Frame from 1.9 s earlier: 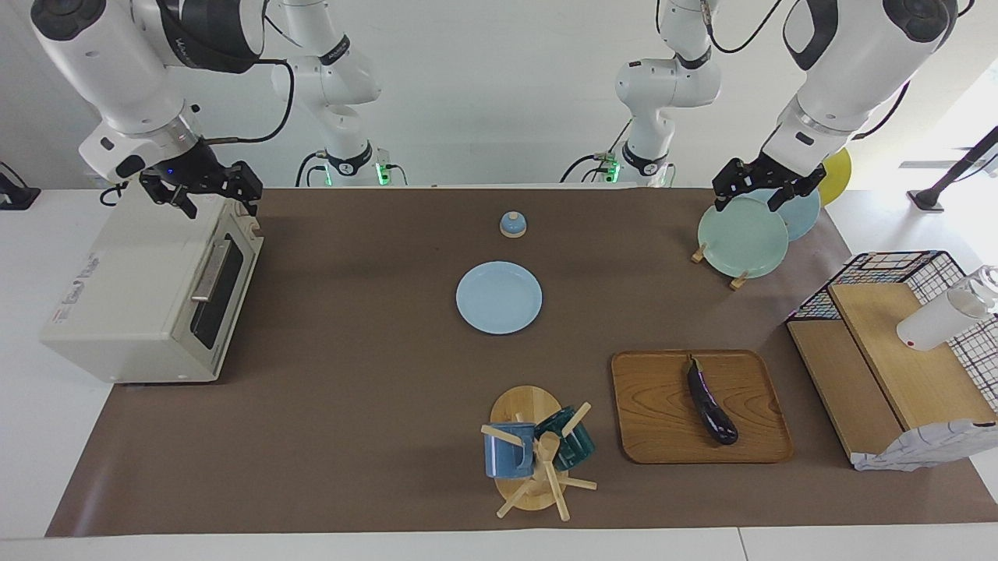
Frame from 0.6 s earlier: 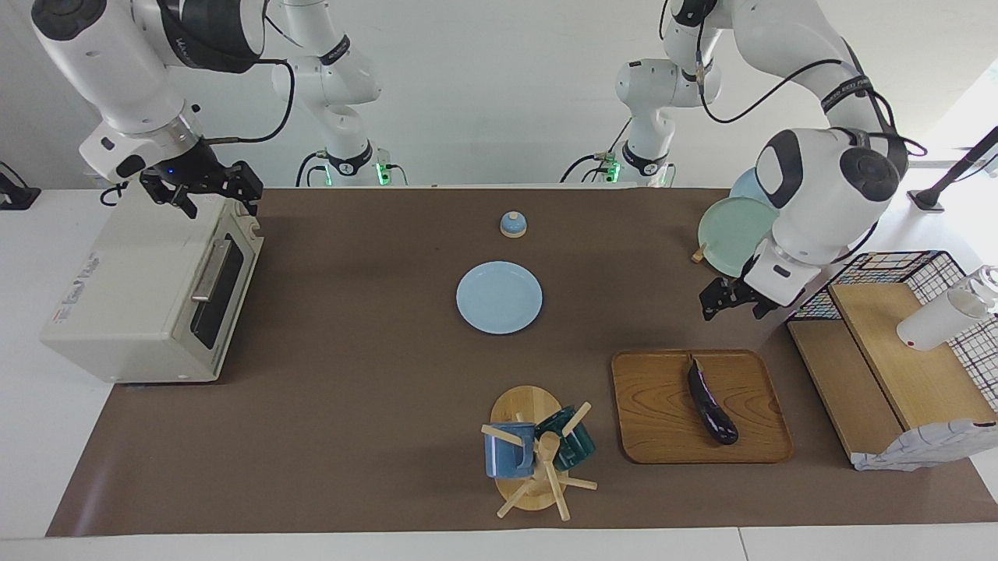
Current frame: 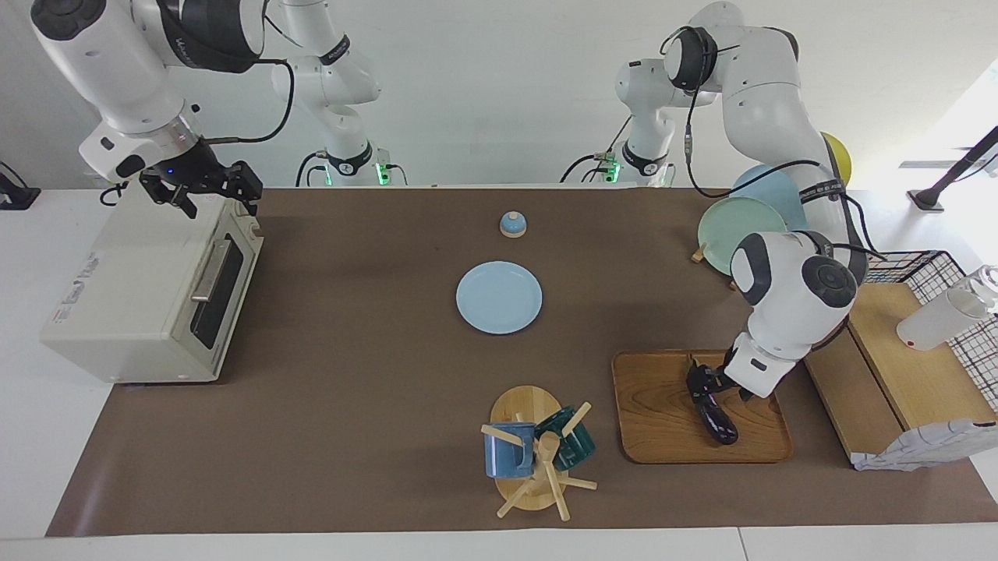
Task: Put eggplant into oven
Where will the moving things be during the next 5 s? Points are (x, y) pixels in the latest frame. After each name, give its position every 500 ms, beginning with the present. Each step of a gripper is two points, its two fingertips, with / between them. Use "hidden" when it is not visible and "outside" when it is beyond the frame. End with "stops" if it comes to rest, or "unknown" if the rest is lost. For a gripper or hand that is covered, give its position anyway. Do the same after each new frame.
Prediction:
dark purple eggplant: (711, 404) (711, 404) (711, 404) (684, 374) (657, 344) (618, 314) (537, 292) (507, 288) (502, 295) stops
oven door with glass window: (220, 291) (220, 291) (220, 291) (221, 292) (222, 292) (227, 294) (250, 303) (268, 312) stops
robot's left gripper: (699, 400)/(744, 397) (692, 408)/(735, 406) (689, 409)/(726, 407) (696, 404)/(712, 404) (696, 360)/(712, 358) (597, 306)/(614, 305) (519, 285)/(534, 285) (495, 290)/(509, 290) (490, 295)/(504, 296) (483, 295)/(523, 295) (560, 306)/(603, 303)
robot's right gripper: (195, 214)/(250, 212) (204, 225)/(250, 223) (229, 242)/(230, 242) (212, 262)/(213, 262) (211, 264)/(212, 264) (237, 269)/(238, 269) (293, 298)/(294, 298) (315, 320)/(316, 320) (317, 324)/(317, 324) (341, 324)/(347, 324) (337, 320)/(368, 317)

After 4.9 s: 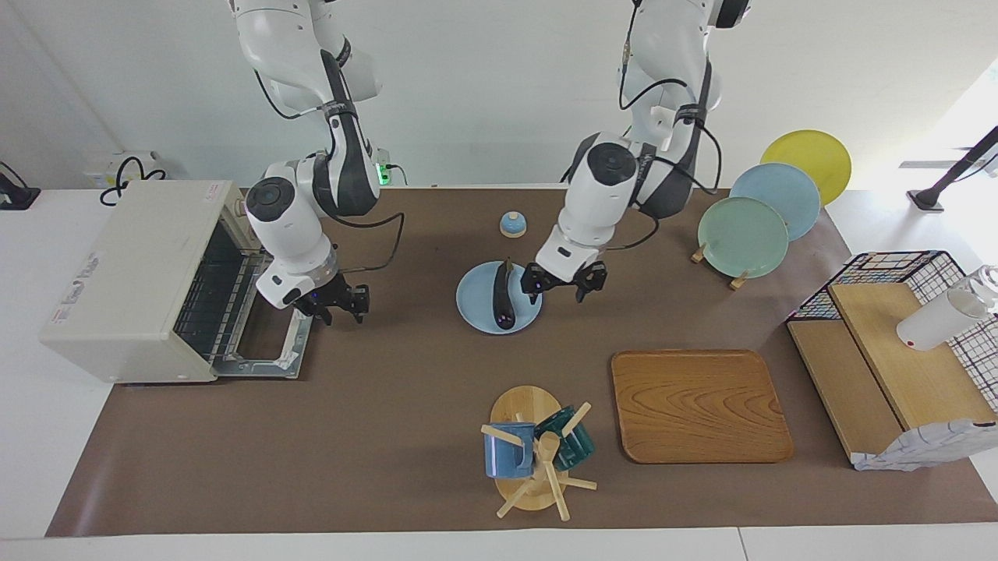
dark purple eggplant: (504, 298) (504, 298) (504, 298) (503, 298) (498, 295) (422, 291) (306, 295) (219, 292) (197, 297) (206, 294) (221, 291)
light blue plate: (499, 298) (499, 298) (499, 298) (499, 298) (493, 295) (421, 292) (312, 292) (242, 289) (220, 294) stops
robot's left gripper: (535, 304)/(577, 302) (641, 310)/(686, 307) (697, 279)/(745, 277) (713, 233)/(762, 232) (713, 230)/(762, 230) (709, 229)/(759, 230) stops
robot's right gripper: (330, 322)/(358, 320) (416, 297)/(460, 294) (520, 289)/(553, 290) (532, 298)/(552, 298) (532, 296)/(534, 296) (470, 293)/(471, 293) (334, 286)/(335, 286) (278, 285)/(280, 285) (263, 287)/(264, 287) (255, 286)/(271, 286) (292, 296)/(297, 296)

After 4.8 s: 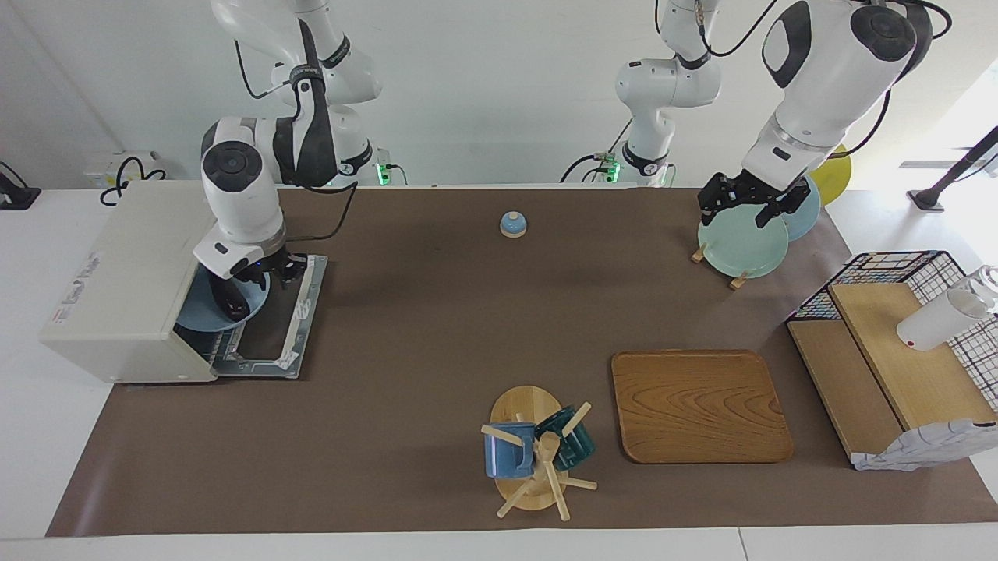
light blue plate: (221, 293) (221, 292) (221, 291) (221, 291) (221, 291) (213, 288) (196, 288) (187, 288) stops
oven door with glass window: (271, 315) (271, 315) (271, 315) (271, 315) (271, 315) (262, 309) (234, 296) (220, 291) stops
robot's right gripper: (262, 286)/(282, 286) (324, 318)/(325, 318) (324, 318)/(324, 318) (319, 317)/(319, 317) (316, 316)/(317, 316) (306, 304)/(306, 304) (248, 275)/(249, 275) (219, 252)/(220, 252) (218, 236)/(237, 234) (192, 229)/(248, 227) (197, 227)/(254, 224)

